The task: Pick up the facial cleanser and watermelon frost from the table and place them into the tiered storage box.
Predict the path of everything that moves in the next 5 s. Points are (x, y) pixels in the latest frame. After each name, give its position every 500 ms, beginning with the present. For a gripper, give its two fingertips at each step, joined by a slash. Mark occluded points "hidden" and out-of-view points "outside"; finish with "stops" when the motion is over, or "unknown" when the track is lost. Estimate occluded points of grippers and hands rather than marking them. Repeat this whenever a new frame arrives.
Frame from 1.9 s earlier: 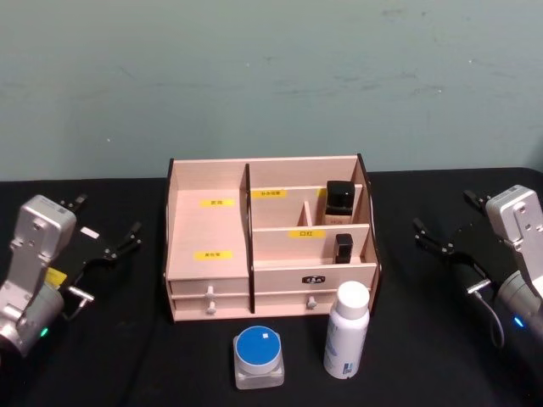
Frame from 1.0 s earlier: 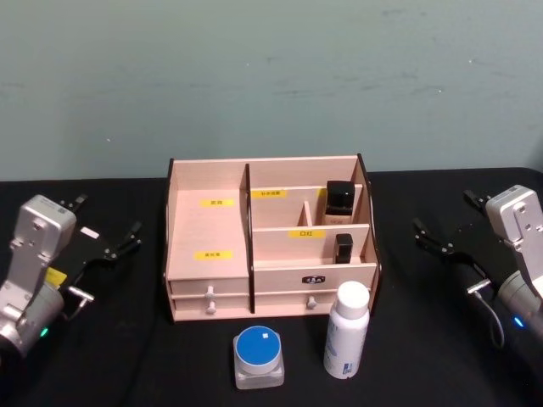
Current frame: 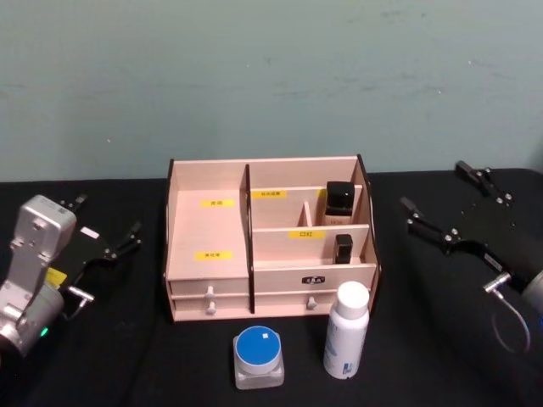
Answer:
white bottle: (347, 331) (347, 331) (347, 331) (347, 331) (347, 331) (347, 331) (347, 331) (347, 331) (346, 332) (342, 323) (332, 276)
robot's right gripper: (410, 199)/(463, 165) (371, 244)/(416, 203) (351, 296)/(391, 254) (342, 316)/(381, 276) (339, 322)/(377, 284) (328, 328)/(365, 291) (320, 333)/(355, 297) (320, 332)/(353, 298) (326, 325)/(348, 303) (325, 327)/(346, 303) (310, 275)/(333, 249)

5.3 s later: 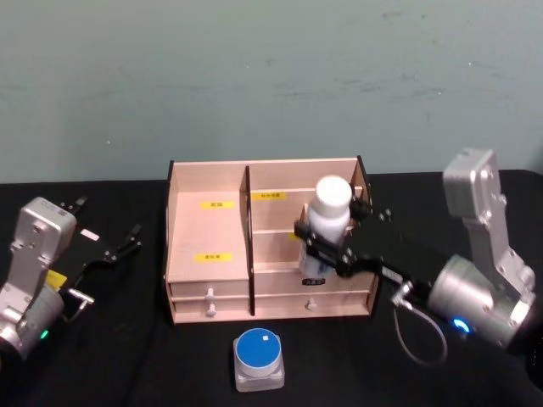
white bottle: (325, 228) (306, 179) (295, 175) (287, 174) (284, 177) (282, 182) (283, 192) (284, 200) stops
robot's right gripper: (303, 219)/(329, 195) (285, 169)/(311, 148) (277, 160)/(302, 140) (267, 164)/(291, 144) (265, 168)/(289, 149) (261, 174)/(284, 156) (263, 181)/(286, 163) (258, 185)/(292, 158) (267, 162)/(307, 125) (278, 206)/(316, 160) (251, 313)/(281, 265)

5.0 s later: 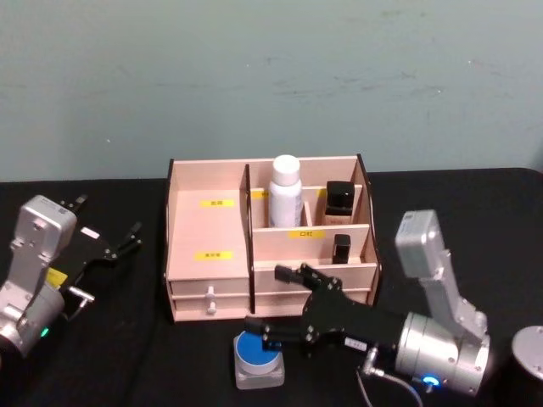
square jar with blue lid: (258, 358) (258, 358) (258, 358) (258, 358) (258, 358) (258, 358) (258, 358) (258, 358) (252, 352) (233, 321) (221, 262)
robot's right gripper: (251, 313)/(281, 265) (244, 351)/(271, 304) (244, 357)/(270, 311) (237, 359)/(262, 313) (230, 361)/(255, 315) (230, 365)/(255, 319) (232, 358)/(251, 323) (232, 358)/(251, 324) (229, 353)/(248, 319) (203, 319)/(224, 284) (191, 251)/(217, 220)

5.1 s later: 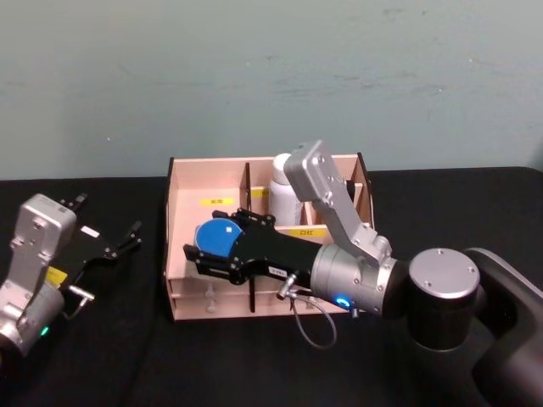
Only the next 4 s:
square jar with blue lid: (218, 250) (213, 240) (207, 237) (207, 240) stops
robot's right gripper: (191, 245)/(217, 214) (188, 229)/(216, 200) (180, 232)/(207, 205) (182, 235)/(208, 208) (178, 233)/(214, 197) (179, 227)/(218, 185) (245, 219)/(292, 181) (359, 184)/(412, 161) (404, 191)/(457, 176)

